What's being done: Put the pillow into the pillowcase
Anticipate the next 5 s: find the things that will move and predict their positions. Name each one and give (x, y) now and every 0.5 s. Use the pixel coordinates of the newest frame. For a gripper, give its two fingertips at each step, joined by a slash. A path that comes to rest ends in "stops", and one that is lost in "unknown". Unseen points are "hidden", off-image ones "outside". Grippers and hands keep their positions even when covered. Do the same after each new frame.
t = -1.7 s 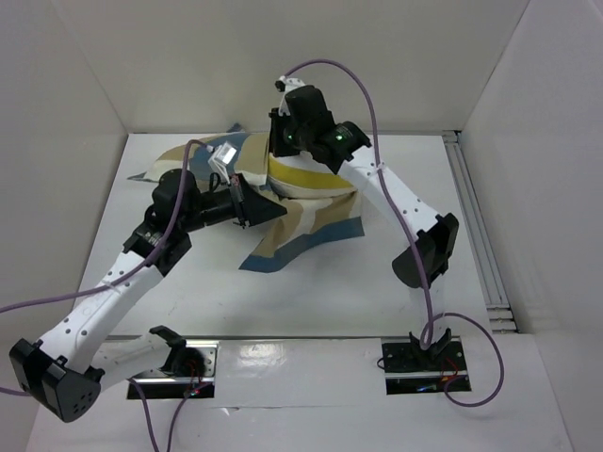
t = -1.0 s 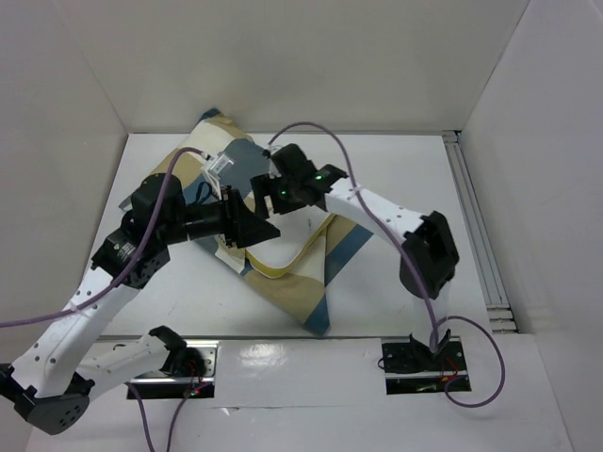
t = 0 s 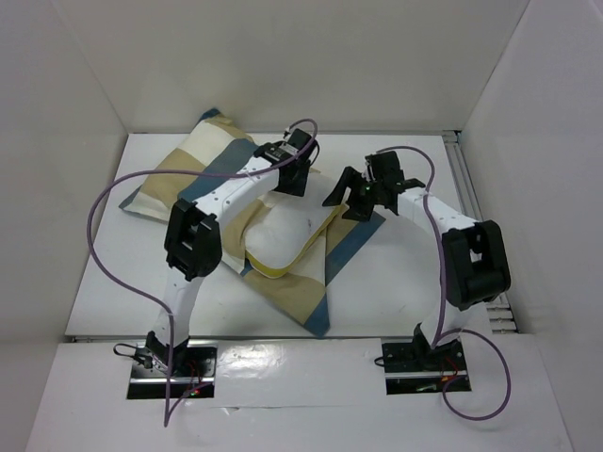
white pillow with yellow band: (256, 211) (256, 208) (259, 193) (244, 206) (248, 205) (253, 202) (253, 202) (258, 189) (285, 181) (297, 172) (293, 162)
blue, tan and cream checked pillowcase: (248, 215) (248, 213) (241, 194) (248, 219) (246, 215) (243, 211) (243, 211) (247, 201) (277, 203) (282, 200) (267, 193)
robot's left gripper: (269, 187)/(292, 192) (282, 192)/(282, 192) (302, 165)/(302, 165) (294, 182)/(294, 182) (289, 189)/(307, 188) (276, 223)/(302, 234) (273, 228)/(279, 231) (281, 205)/(281, 205) (306, 191)/(306, 191) (323, 169)/(323, 169) (319, 155)/(319, 155)
robot's right gripper: (324, 204)/(342, 215) (308, 218)/(318, 225) (300, 189)/(300, 189) (283, 212)/(283, 212) (290, 210)/(307, 219) (338, 219)/(361, 232) (342, 248)/(366, 262) (324, 256)/(330, 259) (376, 230)/(376, 230) (377, 191)/(385, 195) (312, 187)/(318, 190)

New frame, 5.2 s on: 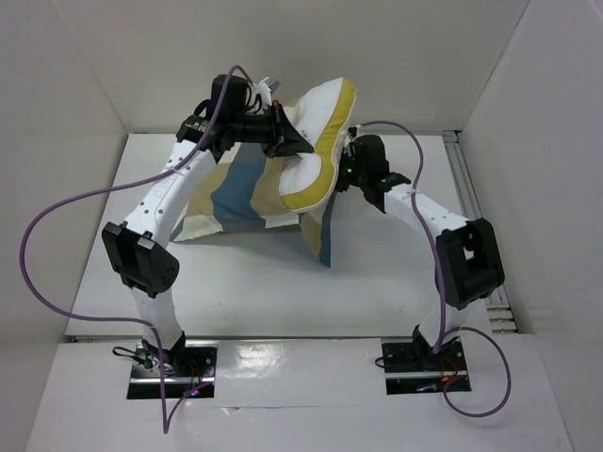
white pillow with yellow band: (290, 158) (285, 156) (278, 153) (275, 158) (277, 167) (286, 176) (298, 184) (298, 184) (298, 183) (296, 185) (293, 187)
blue, tan and cream checked pillowcase: (261, 190) (256, 188) (253, 186) (250, 191) (261, 198) (276, 206) (292, 211) (295, 204) (298, 197) (294, 197) (289, 199)
robot's left gripper: (313, 150)/(313, 150) (305, 146)/(305, 146) (300, 144)/(300, 144) (297, 147)/(297, 147) (283, 152)/(283, 152) (280, 165)/(280, 165) (305, 188)/(305, 188) (302, 194)/(302, 194) (304, 209)/(304, 209) (305, 179)/(332, 183) (317, 152)/(345, 153)
robot's right gripper: (305, 176)/(314, 180) (305, 165)/(318, 172) (298, 157)/(313, 165) (292, 161)/(293, 161) (316, 177)/(316, 177) (339, 196)/(339, 196) (355, 204)/(355, 204) (364, 204)/(364, 204) (383, 187)/(383, 187) (367, 170)/(367, 170) (353, 175)/(353, 175)

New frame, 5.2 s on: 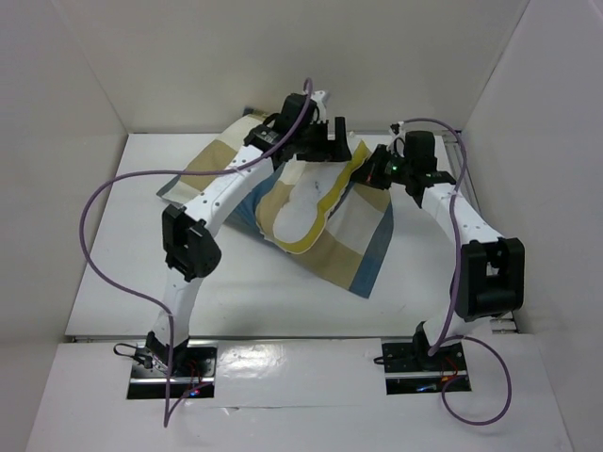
white pillow with yellow band: (292, 188) (287, 204) (281, 220) (290, 233) (288, 240) (280, 248) (272, 255) (277, 239) (280, 220) (279, 209) (278, 209)
blue, tan and cream checked pillowcase: (287, 200) (280, 209) (274, 219) (273, 242) (272, 247) (266, 251) (260, 256) (264, 244) (264, 228) (260, 217) (259, 216)
robot's left gripper: (324, 157)/(351, 157) (338, 185)/(338, 185) (323, 210)/(323, 210) (322, 218)/(322, 218) (319, 199)/(319, 199) (283, 225)/(309, 230) (284, 247)/(310, 253) (301, 242)/(301, 242) (303, 214)/(303, 214) (288, 200)/(311, 199) (317, 225)/(344, 238)
robot's right gripper: (349, 177)/(349, 177) (352, 186)/(352, 186) (353, 182)/(353, 182) (341, 167)/(341, 167) (327, 211)/(327, 211) (326, 220)/(326, 220) (326, 220)/(326, 220) (326, 220)/(326, 220) (325, 210)/(329, 210) (347, 212)/(367, 219) (360, 214)/(382, 226)

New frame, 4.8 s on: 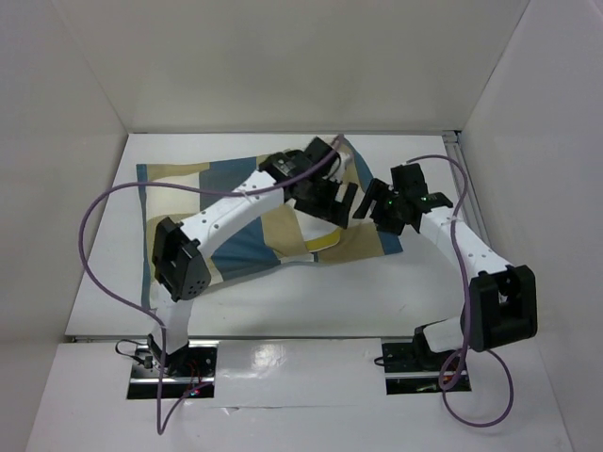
white pillow with yellow band: (279, 209) (276, 209) (264, 204) (256, 202) (256, 202) (257, 203) (263, 208) (271, 214) hidden hidden hidden
blue, tan and cream checked pillowcase: (260, 217) (258, 215) (246, 211) (238, 209) (239, 210) (239, 210) (245, 213) (259, 217) (256, 217) (260, 217) (265, 217)
robot's left gripper: (317, 215)/(344, 225) (318, 231)/(318, 231) (291, 204)/(291, 204) (295, 206)/(295, 206) (294, 205)/(294, 205) (295, 200)/(295, 200) (306, 205)/(307, 204) (290, 220)/(290, 220) (269, 220)/(289, 217) (283, 218)/(283, 218) (285, 206)/(285, 206)
robot's right gripper: (355, 216)/(377, 227) (359, 214)/(380, 226) (327, 198)/(343, 207) (304, 198)/(314, 203) (301, 199)/(301, 199) (301, 199)/(301, 199) (301, 203)/(301, 203) (311, 212)/(311, 212) (288, 220)/(295, 219) (317, 207)/(330, 205) (303, 212)/(318, 209)

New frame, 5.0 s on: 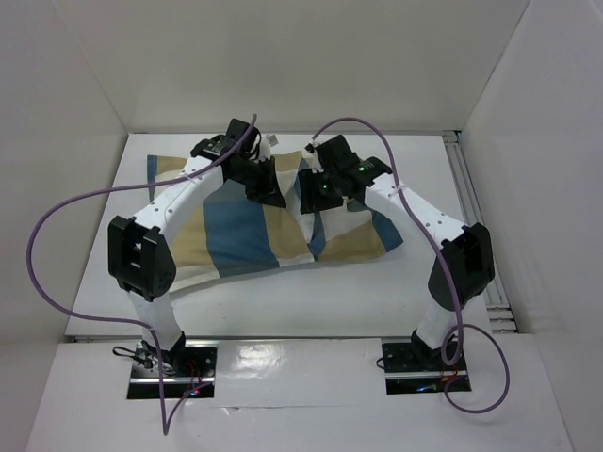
blue, tan and cream checked pillowcase: (266, 217) (266, 217) (266, 217) (268, 218) (274, 219) (280, 202) (284, 187) (285, 184) (286, 182) (282, 180) (277, 178)
robot's left gripper: (285, 206)/(285, 206) (285, 206)/(285, 206) (285, 205)/(285, 205) (291, 204)/(291, 204) (251, 220)/(273, 214) (252, 242)/(252, 242) (263, 204)/(276, 201) (183, 273)/(204, 250) (199, 257)/(203, 251) (173, 225)/(173, 225) (159, 216)/(159, 216)
robot's right gripper: (302, 212)/(317, 209) (310, 200)/(312, 200) (296, 190)/(296, 190) (293, 205)/(295, 205) (378, 189)/(404, 200) (387, 241)/(412, 254) (386, 244)/(409, 261) (378, 236)/(398, 253) (377, 232)/(398, 249) (380, 229)/(400, 247) (384, 218)/(404, 235)

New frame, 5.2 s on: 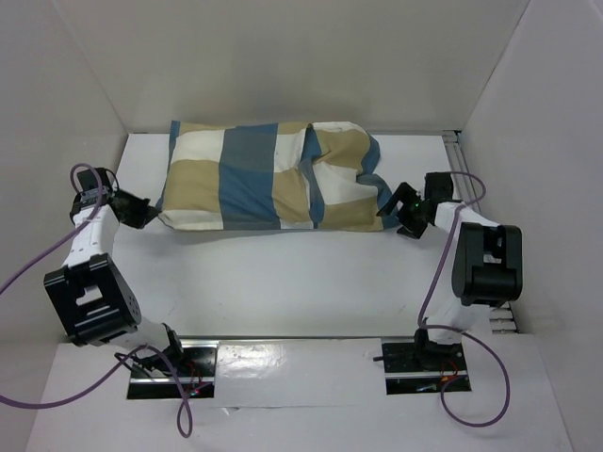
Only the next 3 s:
blue, tan and cream checked pillowcase: (275, 177) (277, 168) (274, 171) (281, 209) (279, 161) (286, 189) (285, 205)
robot's left gripper: (158, 212)/(158, 212) (152, 165)/(152, 165) (103, 121)/(103, 121) (128, 126)/(128, 126) (94, 102)/(94, 102) (138, 96)/(138, 96) (157, 142)/(176, 121)
robot's right gripper: (379, 214)/(397, 230) (399, 176)/(399, 176) (434, 119)/(434, 119) (429, 142)/(429, 142) (465, 113)/(465, 113) (433, 106)/(433, 106) (406, 135)/(431, 152)

